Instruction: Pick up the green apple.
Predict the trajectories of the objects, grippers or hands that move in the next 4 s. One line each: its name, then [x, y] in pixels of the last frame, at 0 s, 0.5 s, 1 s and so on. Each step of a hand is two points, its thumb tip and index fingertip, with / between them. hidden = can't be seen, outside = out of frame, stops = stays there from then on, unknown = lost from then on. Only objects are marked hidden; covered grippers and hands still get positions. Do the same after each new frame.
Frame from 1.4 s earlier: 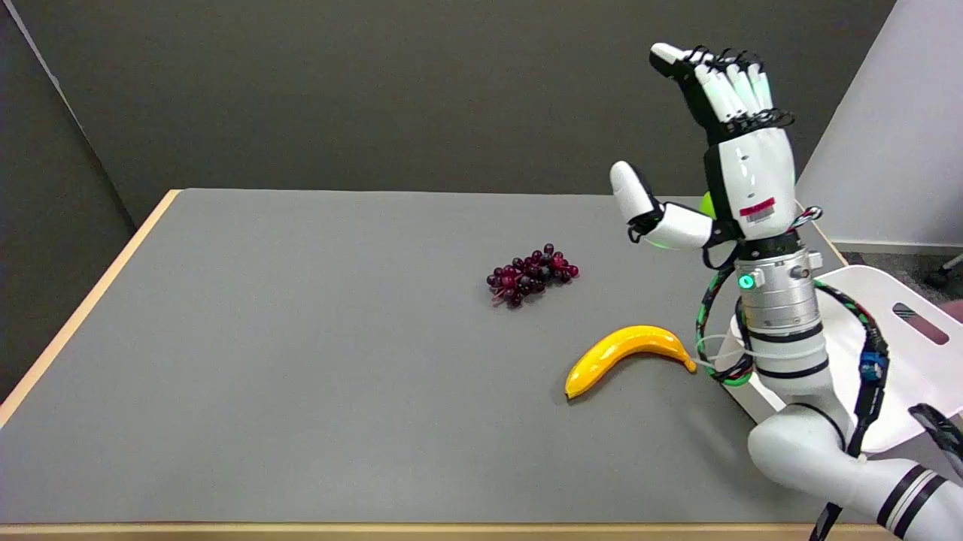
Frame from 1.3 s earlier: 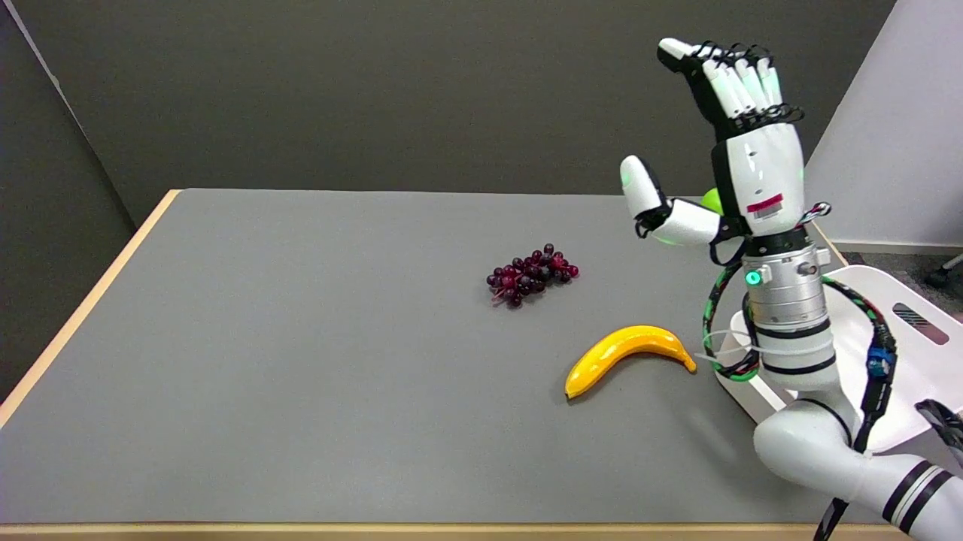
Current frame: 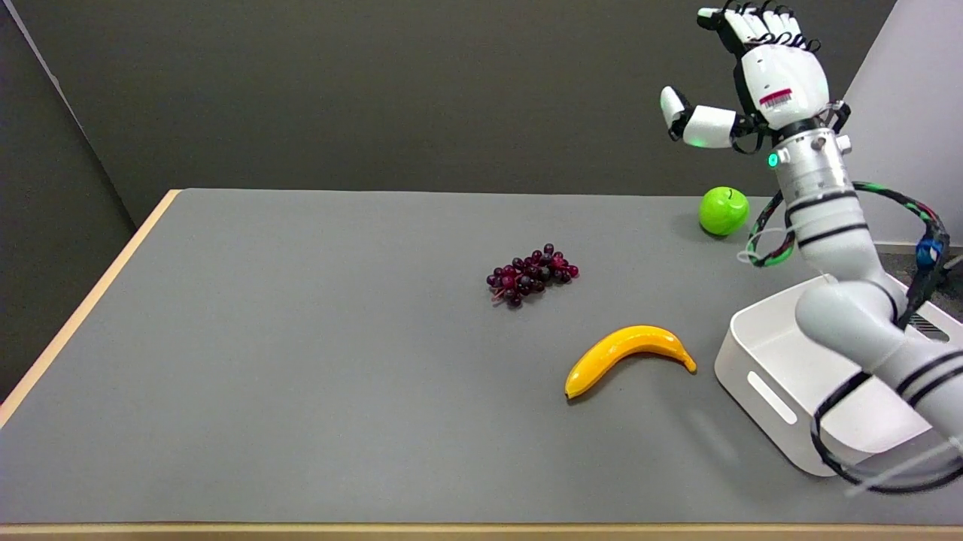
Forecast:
five-fingered robot hand: [667, 92]/[701, 17] [685, 122]/[717, 68] [691, 151]/[722, 111] [689, 180]/[718, 147] [690, 197]/[720, 170] [688, 206]/[719, 181] [683, 212]/[715, 184] [678, 216]/[712, 182] [674, 219]/[709, 180]

